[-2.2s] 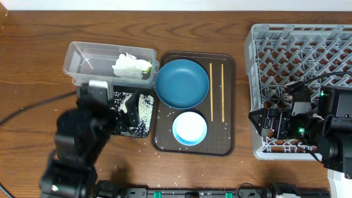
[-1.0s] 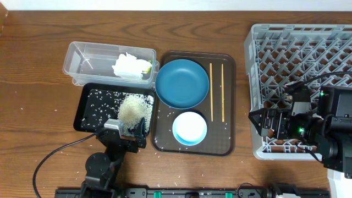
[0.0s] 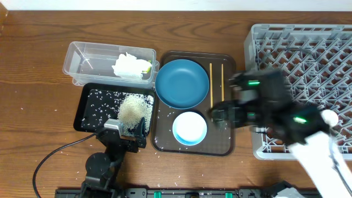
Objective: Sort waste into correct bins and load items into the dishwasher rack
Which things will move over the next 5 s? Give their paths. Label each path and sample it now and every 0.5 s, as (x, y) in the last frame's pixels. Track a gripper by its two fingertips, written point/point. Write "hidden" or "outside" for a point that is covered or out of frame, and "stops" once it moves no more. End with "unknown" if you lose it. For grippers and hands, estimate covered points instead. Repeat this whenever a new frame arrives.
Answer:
light blue bowl: (190, 128) (190, 127) (190, 125) (201, 119) (257, 93) (313, 67) (325, 58) (319, 60) (315, 62) (304, 68) (296, 68)
robot's right gripper: (206, 113)/(232, 109) (194, 118)/(207, 117) (201, 126)/(205, 126) (209, 119)/(209, 119) (286, 81)/(286, 81) (347, 71)/(347, 71) (329, 58)/(329, 58) (335, 60)/(335, 60) (321, 61)/(322, 60) (284, 58)/(299, 51) (214, 70)/(232, 63)

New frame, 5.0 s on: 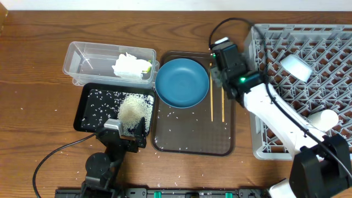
dark blue plate: (182, 84) (183, 84) (187, 85) (187, 85) (227, 76) (293, 60) (347, 51) (348, 62) (348, 63) (343, 61) (341, 61)
robot's right gripper: (214, 70)/(232, 63) (201, 88)/(205, 89) (201, 88)/(210, 89) (210, 86)/(219, 87) (214, 89)/(214, 89) (308, 49)/(308, 49) outside outside outside outside (299, 35)/(316, 23)

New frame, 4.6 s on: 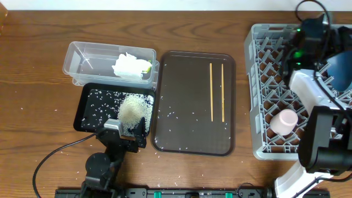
wooden chopstick: (211, 92) (211, 92) (211, 92) (211, 92) (211, 92) (211, 92) (213, 92) (242, 70) (257, 72) (262, 78) hidden
robot's right gripper: (345, 46)/outside (282, 33)/(299, 21) (227, 35)/(246, 24) (209, 78)/(237, 65) (214, 88)/(228, 89) (208, 94)/(217, 96) (215, 95)/(215, 95) (242, 73)/(242, 73) (267, 71)/(267, 71) (241, 74)/(254, 73) (217, 87)/(228, 86)

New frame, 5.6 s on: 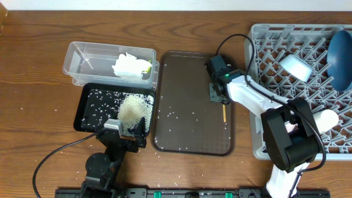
wooden chopstick: (223, 93) (251, 72) (266, 62) (261, 79) stops
robot's right gripper: (224, 96)/(224, 96) (255, 63)/(255, 63) (264, 66)/(268, 66) (242, 74)/(262, 70) (218, 111)/(247, 94) (236, 110)/(268, 94) (269, 114)/(308, 109) (259, 113)/(292, 110) (256, 111)/(287, 108) (254, 114)/(285, 111) (254, 114)/(285, 111)

